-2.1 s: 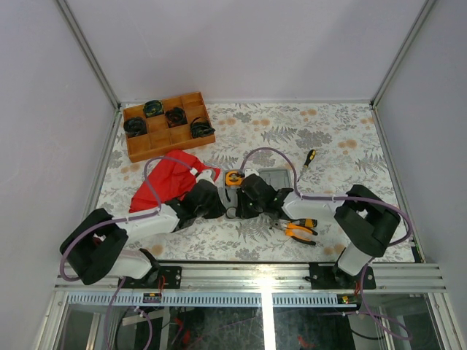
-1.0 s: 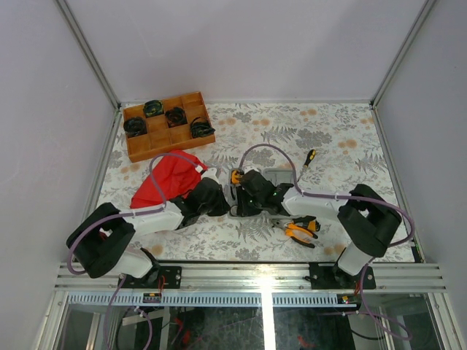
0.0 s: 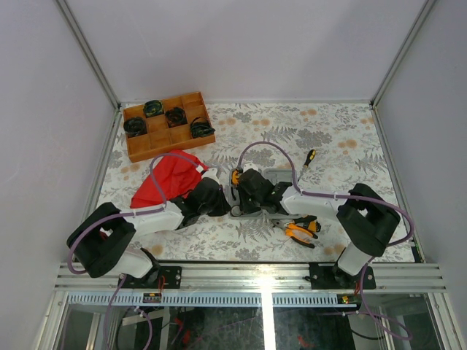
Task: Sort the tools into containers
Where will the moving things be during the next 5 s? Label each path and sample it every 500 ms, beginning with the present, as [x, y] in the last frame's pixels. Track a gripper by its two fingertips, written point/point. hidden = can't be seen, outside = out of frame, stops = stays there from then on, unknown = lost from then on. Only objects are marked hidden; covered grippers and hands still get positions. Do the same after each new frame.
grey tool case: [263, 193] [264, 194] [264, 194] [264, 194] [260, 194] [253, 195] [246, 197] [241, 198] stops
orange tape measure: [239, 177] [240, 177] hidden hidden hidden [230, 179] [222, 182] [215, 184] stops
black tape roll: [236, 211] [236, 211] [236, 211] [236, 211] [233, 212] [226, 213] [220, 216] stops
robot's left gripper: [230, 208]/[231, 208] [230, 208]/[231, 208] [230, 208]/[231, 208] [231, 208]/[231, 208] [230, 207]/[230, 207] [219, 209]/[220, 209] [205, 217]/[208, 216] [200, 215]/[210, 212] [201, 213]/[210, 211] [203, 209]/[213, 207] [203, 209]/[213, 206]
robot's right gripper: [241, 208]/[242, 207] [242, 208]/[242, 208] [242, 210]/[242, 210] [243, 211]/[243, 211] [241, 208]/[243, 208] [255, 194]/[261, 193] [283, 206]/[293, 205] [284, 229]/[295, 226] [285, 236]/[298, 233] [286, 236]/[293, 234] [289, 234]/[294, 233]

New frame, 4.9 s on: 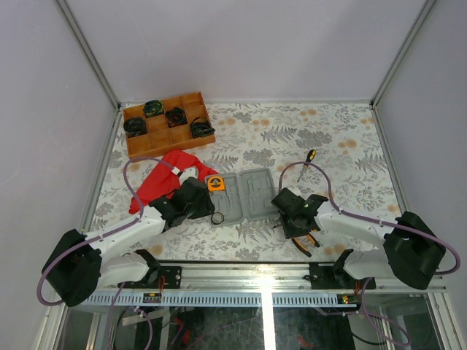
orange-handled pliers: [299, 236] [295, 222] [276, 209] [257, 199] [246, 193] [246, 196] [245, 199] [250, 200] [262, 199] [273, 198] [273, 198]
robot's left gripper: [203, 209]/[213, 207] [201, 205]/[216, 202] [218, 208]/[234, 207] [236, 205]/[250, 207] [244, 208]/[247, 209] [242, 210]/[245, 211] [243, 215]/[246, 216] [244, 216]/[247, 217] [231, 204]/[242, 205] [214, 211]/[224, 210] [211, 204]/[220, 204]
robot's right gripper: [288, 236]/[293, 235] [285, 219]/[290, 219] [264, 195]/[268, 197] [244, 192]/[247, 193] [235, 193]/[238, 195] [240, 191]/[246, 192] [252, 204]/[259, 201] [250, 206]/[250, 206] [270, 202]/[270, 202] [281, 195]/[281, 195] [280, 196]/[280, 196]

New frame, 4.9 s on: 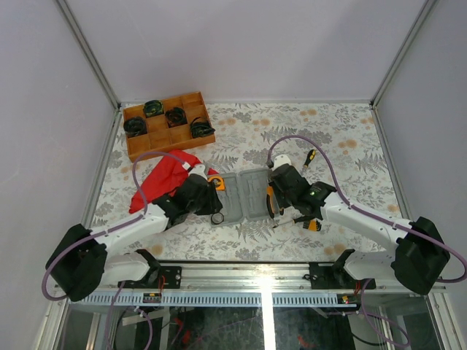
robot's left gripper: [213, 205]/[221, 205] [203, 210]/[210, 208] [210, 207]/[214, 206] stops

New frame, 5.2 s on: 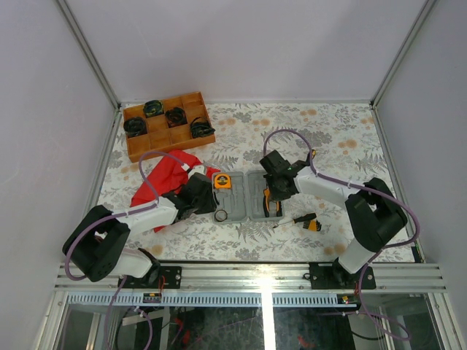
robot's right gripper: [278, 201]/[278, 201] [278, 202]/[278, 202] [278, 204]/[278, 204] [276, 201]/[279, 200] [267, 200]/[271, 199] [265, 204]/[266, 203] [266, 203]/[266, 203] [268, 196]/[273, 195] [277, 201]/[278, 201] stops

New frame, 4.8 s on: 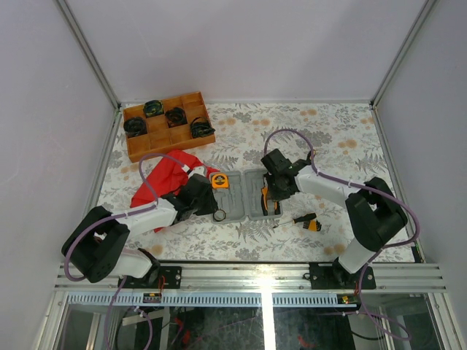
black-handled screwdriver: [295, 221] [295, 221] [295, 221] [295, 221] [295, 221] [295, 220] [294, 220] [297, 215] [291, 209] [259, 205] [237, 203]
robot's left gripper: [212, 207]/[217, 206] [211, 208]/[217, 207] [208, 198]/[220, 196] [206, 182]/[220, 181] [206, 186]/[221, 186] [207, 187]/[221, 187] [205, 186]/[219, 186] [198, 183]/[215, 183] [197, 182]/[217, 182] [214, 197]/[231, 199] [229, 207]/[239, 209]
robot's right gripper: [276, 202]/[276, 202] [281, 195]/[289, 194] [293, 197]/[308, 199] [308, 202]/[322, 209] [305, 206]/[317, 217] [305, 207]/[316, 219] [304, 209]/[313, 218] [308, 207]/[312, 211] [299, 191]/[304, 192] [258, 190]/[263, 189] [232, 186]/[236, 185]

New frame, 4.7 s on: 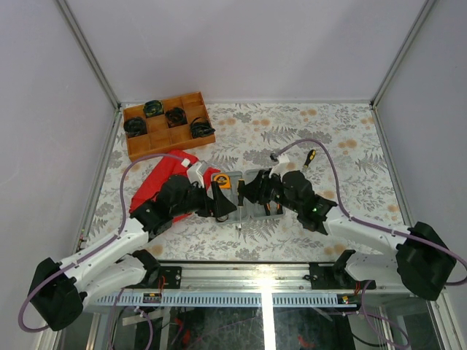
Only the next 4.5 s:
black-handled screwdriver: [241, 204] [234, 202] [230, 200] [229, 200] [229, 200] [229, 200] [241, 200] [257, 203] [270, 204] [275, 202]
robot's left gripper: [222, 206]/[237, 207] [232, 208]/[238, 209] [236, 209]/[237, 209] [235, 208]/[236, 208] [235, 208]/[236, 208] [236, 208]/[236, 208] [230, 207]/[242, 208] [213, 205]/[228, 202] [201, 209]/[218, 205] [192, 208]/[212, 202]
robot's right gripper: [239, 188]/[243, 187] [229, 184]/[233, 183] [231, 183]/[236, 182] [228, 183]/[235, 183] [229, 181]/[236, 182] [228, 180]/[232, 180] [239, 182]/[243, 183] [259, 190]/[264, 190] [270, 192]/[276, 191] [271, 184]/[277, 184]

